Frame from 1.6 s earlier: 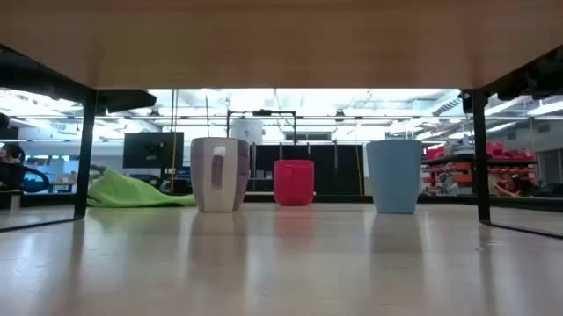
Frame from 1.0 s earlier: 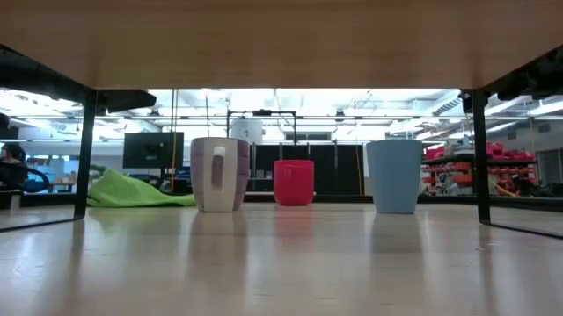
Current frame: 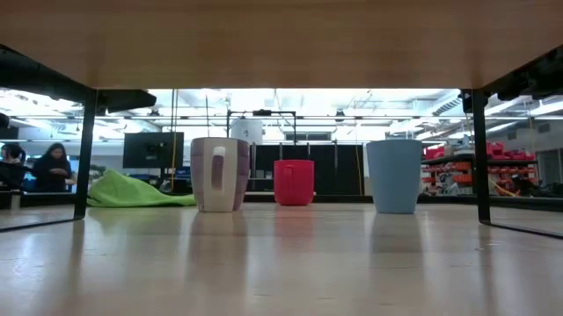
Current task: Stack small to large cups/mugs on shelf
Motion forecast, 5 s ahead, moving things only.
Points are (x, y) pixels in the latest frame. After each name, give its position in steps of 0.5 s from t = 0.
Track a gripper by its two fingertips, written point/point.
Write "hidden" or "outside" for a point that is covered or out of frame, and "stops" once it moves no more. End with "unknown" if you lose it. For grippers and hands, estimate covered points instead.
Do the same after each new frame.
left gripper: (155, 103)/(156, 97) (134, 107)/(138, 104) (113, 112)/(120, 111) (107, 108)/(115, 107) outside outside outside outside (263, 110)/(269, 105) (266, 138)/(273, 133) (267, 154)/(277, 149)

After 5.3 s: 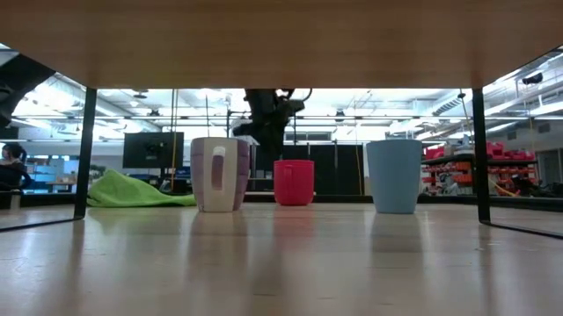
red mug: (294, 183) (294, 183) (293, 182) (292, 182) (293, 180) (289, 175) (295, 125) (296, 75) hidden hidden hidden
left gripper: (268, 163)/(280, 159) (268, 167)/(281, 163) (268, 169)/(281, 166) (269, 173)/(281, 171) (270, 174)/(278, 172) (264, 171)/(270, 169) (272, 118)/(277, 116) outside outside outside outside

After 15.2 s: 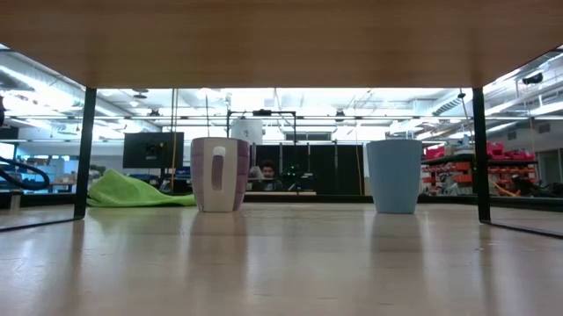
light blue mug: (394, 176) (394, 176) (394, 176) (394, 176) (394, 176) (394, 176) (394, 176) (394, 176) (396, 172) (377, 104) hidden
right gripper: outside (390, 96)/(396, 104) (391, 120)/(399, 126) (399, 141)/(406, 146) (397, 154)/(405, 157) (399, 157)/(406, 160) (401, 161)/(406, 163) (402, 162)/(406, 163) (402, 157)/(406, 159) (387, 89)/(391, 90) outside

